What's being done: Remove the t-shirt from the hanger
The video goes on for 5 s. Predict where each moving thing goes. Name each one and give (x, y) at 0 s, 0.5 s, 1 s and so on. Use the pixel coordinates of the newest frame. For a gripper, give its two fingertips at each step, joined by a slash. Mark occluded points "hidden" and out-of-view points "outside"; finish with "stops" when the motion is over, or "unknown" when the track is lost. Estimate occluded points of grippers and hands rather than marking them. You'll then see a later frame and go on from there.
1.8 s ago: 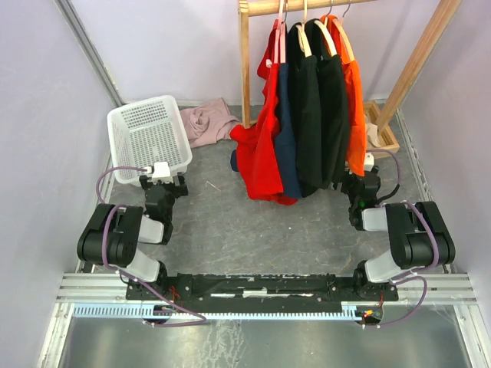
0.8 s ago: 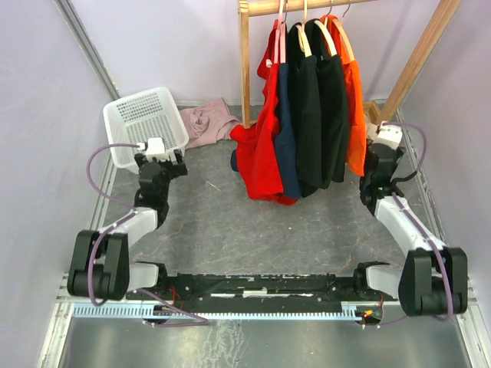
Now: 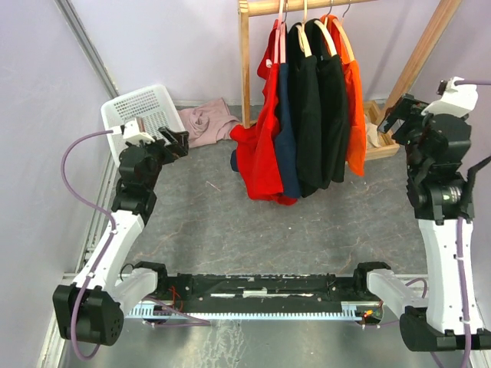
orange t-shirt: (350, 100) (350, 100) (350, 100) (349, 100) (349, 100) (348, 100) (344, 100) (332, 100) (320, 100) (315, 100) (315, 100)
light orange hanger: (341, 37) (341, 37) (341, 37) (341, 37) (341, 37) (341, 37) (338, 37) (332, 36) (326, 36) stops
robot's left gripper: (165, 139)/(187, 132) (194, 145)/(218, 142) (199, 159)/(224, 160) (200, 164)/(225, 165) (203, 162)/(228, 162) (220, 132)/(247, 132) (229, 122)/(252, 123) (229, 111)/(250, 113) (222, 97)/(242, 97) (221, 100)/(241, 99) (203, 107)/(225, 104)
robot's right gripper: (391, 109)/(423, 119) (372, 92)/(400, 96) (360, 79)/(385, 81) (344, 69)/(368, 70) (345, 69)/(371, 70) (354, 68)/(383, 69) (354, 82)/(383, 82) (347, 84)/(375, 85) (344, 80)/(372, 80) (330, 82)/(357, 80) (325, 83)/(352, 81)

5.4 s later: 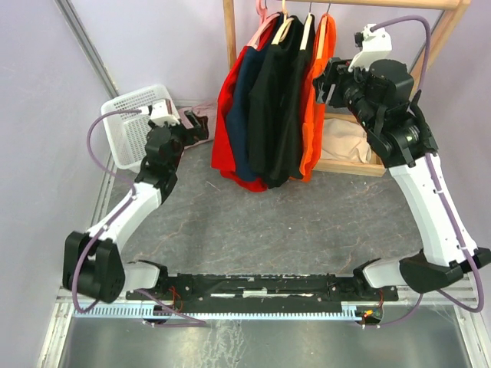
orange t-shirt: (315, 100) (316, 102) (317, 104) (318, 106) (320, 106) (323, 107) (324, 107) (327, 107) (328, 129) (329, 156) (336, 170)
light orange hanger: (323, 35) (323, 35) (324, 36) (324, 36) (325, 35) (330, 34) (332, 32) (336, 33) (333, 64) (329, 102) (344, 124)
robot's left gripper: (181, 122)/(204, 116) (185, 140)/(209, 137) (192, 155)/(216, 155) (192, 162)/(216, 163) (192, 164)/(216, 165) (193, 165)/(217, 166) (189, 161)/(213, 164) (189, 156)/(212, 161) (197, 143)/(220, 150) (237, 148)/(263, 160) (274, 168)/(302, 186)
robot's right gripper: (316, 79)/(340, 78) (314, 69)/(335, 70) (326, 69)/(339, 70) (329, 65)/(338, 65) (329, 64)/(333, 63) (337, 53)/(341, 53) (339, 50)/(344, 50) (344, 49)/(348, 49) (355, 81)/(359, 81) (341, 114)/(345, 114) (352, 143)/(356, 143)

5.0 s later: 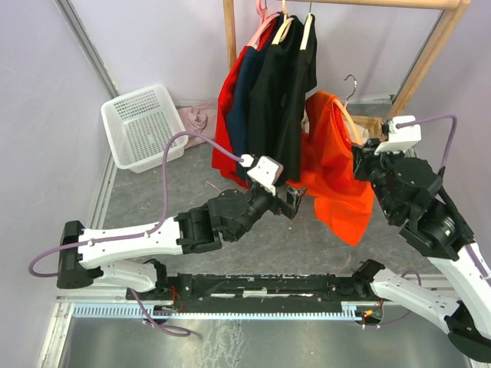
orange t-shirt: (336, 170) (343, 171) (345, 174) (344, 176) (343, 178) stops
light orange hanger: (344, 124) (354, 127) (353, 130) (352, 132) (350, 134) stops
robot's left gripper: (277, 167)/(305, 185) (314, 141)/(345, 158) (317, 115)/(347, 129) (337, 120)/(340, 122) (355, 141)/(355, 141) (335, 143)/(353, 162) (319, 124)/(345, 146) (327, 117)/(349, 138) (333, 114)/(353, 134) (342, 120)/(351, 128) (339, 121)/(351, 132)
robot's right gripper: (355, 145)/(359, 145) (364, 152)/(368, 152) (368, 157)/(372, 156) (367, 157)/(370, 157) (362, 155)/(366, 155) (360, 155)/(364, 155) (359, 155)/(363, 155) (358, 156)/(361, 155) stops

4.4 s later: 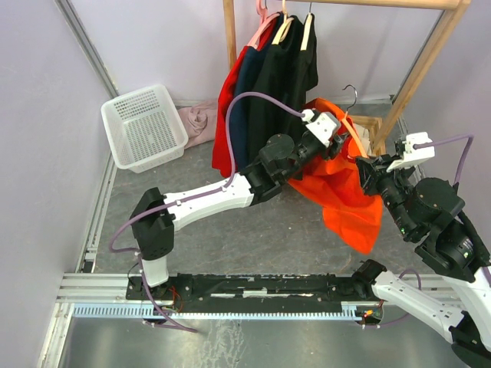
orange t-shirt: (341, 178) (341, 178) (340, 178) (339, 177) (339, 176) (333, 181) (326, 186) (322, 188) stops
light orange hanger: (348, 133) (347, 134) (346, 134) (345, 132) (345, 132) (344, 136) (342, 141) (339, 145) stops
robot's left gripper: (340, 117)/(353, 130) (337, 118)/(353, 132) (346, 123)/(346, 123) (348, 118)/(348, 118) (347, 119)/(347, 119) (351, 120)/(351, 120) (349, 129)/(349, 129) (345, 133)/(345, 133) stops
robot's right gripper: (356, 156)/(360, 156) (355, 156)/(359, 155) (354, 156)/(358, 156) (354, 156)/(357, 155) (351, 155)/(355, 154) (346, 155)/(359, 152) (350, 133)/(362, 132) (355, 115)/(367, 116) (354, 113)/(366, 113) (347, 113)/(357, 114) (351, 113)/(351, 113)

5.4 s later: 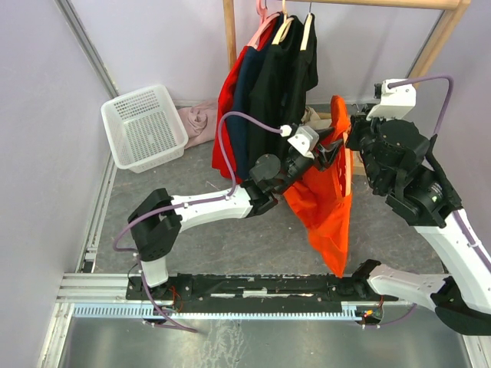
orange t-shirt: (325, 189) (325, 188) (328, 183) (327, 182) (327, 182) (325, 182) (322, 182) (321, 179) (323, 179) (327, 173) (325, 174)
light orange hanger: (344, 146) (348, 146) (351, 143) (351, 144) (351, 145) (349, 149) (345, 152) (345, 150) (350, 161) (354, 167) (354, 173)
robot's left gripper: (335, 129)/(347, 138) (316, 129)/(333, 144) (332, 187)/(348, 207) (334, 219)/(352, 240) (341, 227)/(343, 230) (341, 248)/(341, 248) (336, 253)/(336, 253) (333, 245)/(333, 245) (329, 240)/(329, 240) (315, 193)/(325, 200) (317, 161)/(337, 178)
robot's right gripper: (356, 115)/(356, 115) (359, 114)/(359, 114) (363, 109)/(363, 109) (363, 109)/(363, 109) (364, 109)/(364, 109) (360, 107)/(360, 107) (356, 103)/(356, 103) (357, 102)/(357, 102) (358, 100)/(358, 100) (367, 108)/(367, 108) (360, 113)/(360, 113)

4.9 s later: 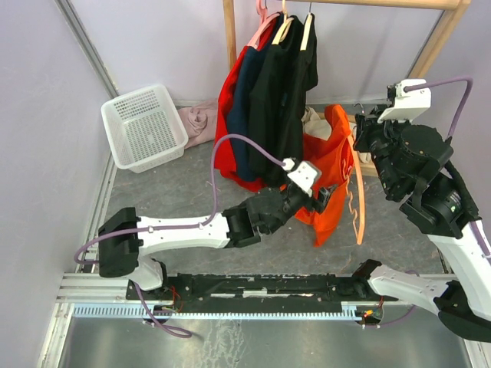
orange t-shirt: (325, 173) (322, 176) (320, 175) (320, 172) (318, 160) (320, 160) (320, 174) (318, 181) (316, 184) (311, 186) (308, 187)
light orange hanger: (354, 173) (354, 173) (353, 172) (352, 172) (352, 170) (359, 172) (357, 151) (342, 114) (363, 83) (373, 76) (381, 74)
robot's left gripper: (316, 166)/(337, 183) (322, 130)/(343, 149) (332, 130)/(344, 141) (340, 116)/(340, 116) (325, 89)/(325, 89) (322, 98)/(322, 98) (326, 141)/(326, 141) (313, 160)/(313, 160) (300, 191)/(300, 191) (282, 199)/(282, 199) (279, 197)/(279, 197)
robot's right gripper: (361, 113)/(361, 113) (359, 114)/(359, 114) (359, 114)/(359, 114) (358, 115)/(358, 115) (359, 118)/(359, 118) (372, 119)/(372, 119) (369, 104)/(369, 104) (349, 54)/(349, 54) (387, 16)/(387, 16) (405, 11)/(405, 11) (417, 5)/(417, 5)

